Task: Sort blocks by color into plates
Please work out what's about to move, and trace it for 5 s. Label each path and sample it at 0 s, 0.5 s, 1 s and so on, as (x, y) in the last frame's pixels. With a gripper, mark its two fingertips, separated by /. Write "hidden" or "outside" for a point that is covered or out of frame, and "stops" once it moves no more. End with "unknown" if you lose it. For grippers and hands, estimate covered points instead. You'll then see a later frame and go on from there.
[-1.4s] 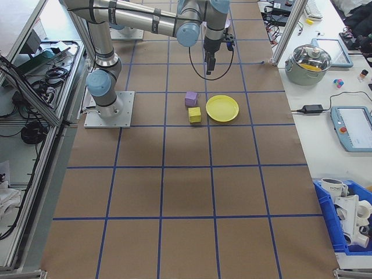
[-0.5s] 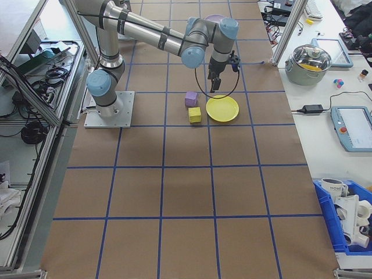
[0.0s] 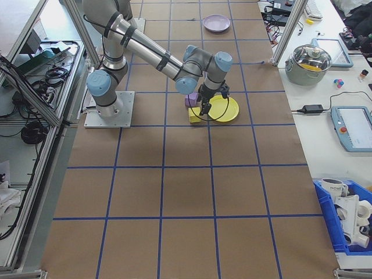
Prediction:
yellow block: (195, 115) (195, 115) (195, 115) (195, 114) (209, 104) (215, 101) (216, 104) (217, 106) stops
right gripper: (202, 115)/(203, 109) (199, 117)/(201, 110) (197, 119)/(198, 111) (195, 120)/(196, 112) (209, 109)/(211, 102) (217, 105)/(218, 97) (218, 104)/(220, 97) (220, 104)/(221, 97) (212, 104)/(214, 97) (198, 104)/(200, 97) (190, 103)/(192, 96)

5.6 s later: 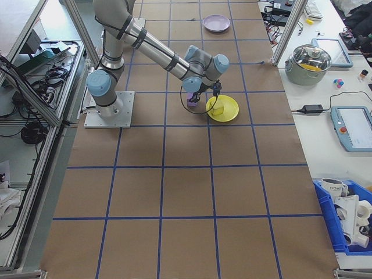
purple block: (192, 99) (194, 80) (196, 61) (197, 48) stops
right gripper: (191, 102)/(193, 96) (193, 83)/(195, 77) (195, 64)/(197, 59) (196, 50)/(198, 46) (197, 50)/(199, 45) (198, 50)/(199, 45) (203, 52)/(203, 47) (210, 56)/(210, 52) (217, 60)/(217, 56) stops

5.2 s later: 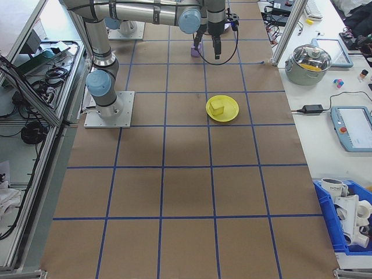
left gripper: (195, 49)/(196, 44) (194, 51)/(195, 46) (194, 50)/(196, 45) (197, 48)/(198, 43) (200, 44)/(201, 39) (205, 36)/(206, 31) (211, 28)/(212, 23) (213, 24)/(214, 20) (214, 24)/(214, 19) (214, 23)/(215, 18) (216, 20)/(216, 15)

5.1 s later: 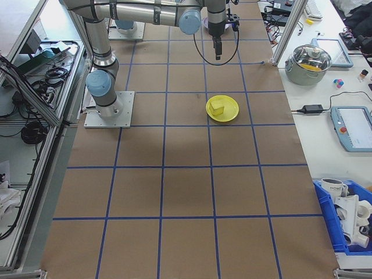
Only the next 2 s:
right gripper: (218, 60)/(217, 56) (214, 59)/(214, 56) (211, 59)/(210, 55) (208, 59)/(207, 55) (208, 60)/(207, 56)

